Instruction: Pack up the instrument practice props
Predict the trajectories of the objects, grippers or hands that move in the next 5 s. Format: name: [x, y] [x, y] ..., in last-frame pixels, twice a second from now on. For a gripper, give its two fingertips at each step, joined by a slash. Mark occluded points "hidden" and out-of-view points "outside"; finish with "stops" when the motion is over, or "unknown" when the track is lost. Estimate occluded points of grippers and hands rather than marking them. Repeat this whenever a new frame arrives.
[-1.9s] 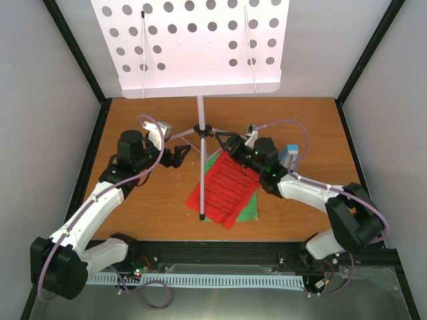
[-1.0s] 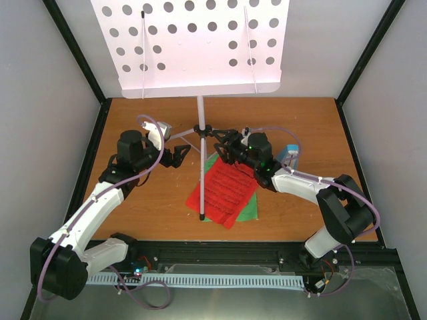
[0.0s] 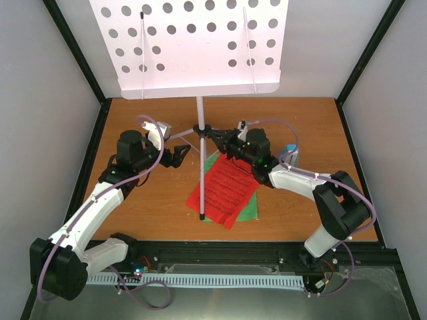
robot's left gripper: [170, 136]/[190, 146] [170, 136]/[190, 147] [170, 136]/[190, 147] [170, 136]/[190, 147] [170, 136]/[190, 147] [169, 136]/[190, 147] [169, 136]/[190, 147] [170, 137]/[190, 146] [179, 147]/[194, 152] [187, 157]/[197, 160] [195, 160]/[203, 162]
robot's right gripper: [210, 132]/[210, 134] [206, 137]/[207, 136] [206, 139]/[207, 137] [215, 152]/[233, 134] [221, 127]/[229, 136] [211, 127]/[210, 140] [206, 133]/[207, 139] [220, 127]/[225, 136] [231, 123]/[247, 120] [207, 118]/[217, 108] [195, 114]/[201, 101]

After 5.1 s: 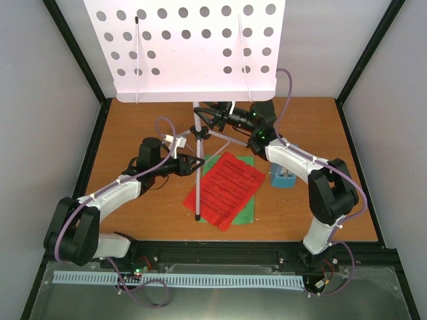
white perforated music stand: [194, 95] [193, 91] [192, 91] [189, 88] [179, 82] [169, 84] [171, 94] [173, 101] [169, 106] [167, 104] [166, 99]
robot's left gripper: [197, 160]/[204, 162] [202, 159]/[204, 160] [202, 158]/[204, 159] [201, 157]/[203, 158] [190, 144]/[193, 145] [177, 146]/[180, 147] [178, 156]/[180, 158] [172, 160]/[184, 166] [156, 152]/[175, 158] [167, 157]/[187, 163] [176, 160]/[185, 164]
robot's right gripper: [194, 110]/[199, 99] [191, 101]/[193, 95] [187, 101]/[189, 94] [186, 99]/[187, 95] [174, 95]/[176, 91] [160, 109]/[161, 105] [162, 123]/[164, 119] [164, 124]/[166, 121] [162, 130]/[164, 127] stops

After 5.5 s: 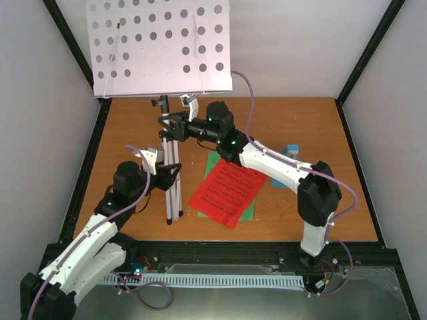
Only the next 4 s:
white perforated music stand: [164, 93] [174, 124] [174, 147] [173, 153] [178, 152] [182, 151] stops
robot's left gripper: [172, 162]/[181, 165] [176, 186]/[183, 186] [177, 193]/[184, 191] [176, 196]/[184, 192] [183, 183]/[191, 179] [184, 187]/[197, 182] [185, 128]/[204, 127] [84, 141]/[103, 127] [97, 169]/[116, 157]
robot's right gripper: [160, 119]/[162, 117] [170, 141]/[173, 141] [176, 148]/[182, 147] [186, 151]/[199, 146] [206, 136]/[224, 127] [241, 150]/[265, 142] [259, 111]/[289, 107] [329, 138]/[353, 152] [310, 163]/[334, 172]

